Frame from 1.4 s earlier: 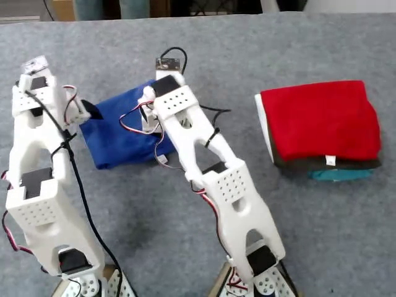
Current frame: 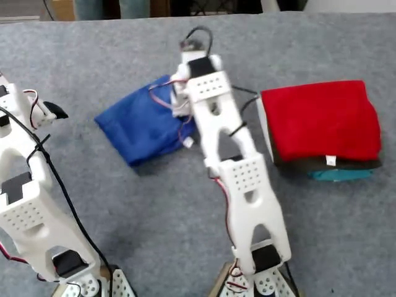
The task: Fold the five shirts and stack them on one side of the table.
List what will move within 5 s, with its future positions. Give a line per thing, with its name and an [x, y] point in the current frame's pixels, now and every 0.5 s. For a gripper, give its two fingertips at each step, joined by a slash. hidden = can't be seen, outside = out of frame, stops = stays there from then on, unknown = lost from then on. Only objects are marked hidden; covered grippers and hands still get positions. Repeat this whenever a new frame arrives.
blue folded shirt: [147, 119] [214, 113] [281, 108] [323, 106] [325, 111] [326, 112] stops
left gripper: [68, 117]/[37, 130] [69, 119]/[38, 131] [71, 121]/[39, 132] [75, 124]/[43, 135] [88, 123]/[53, 134] [107, 113]/[67, 121] [120, 115]/[80, 121] [109, 172]/[91, 172] [101, 199]/[91, 198] [95, 219]/[89, 219] [96, 222]/[91, 222]
right gripper: [186, 108]/[191, 106] [254, 107]/[258, 107] [322, 106]/[326, 108] [365, 109]/[369, 112] [366, 113]/[373, 117] [359, 111]/[372, 117] [345, 110]/[365, 119] [305, 119]/[331, 126] [275, 154]/[295, 157] [248, 196]/[257, 195] [240, 210]/[246, 209]

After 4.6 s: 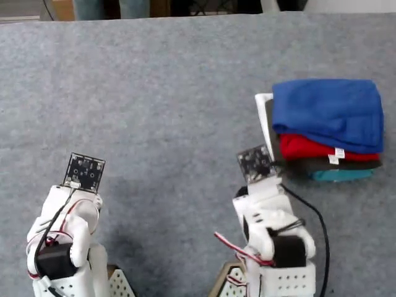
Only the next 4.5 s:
right gripper: [243, 204]/[250, 203] [240, 211]/[245, 210] stops

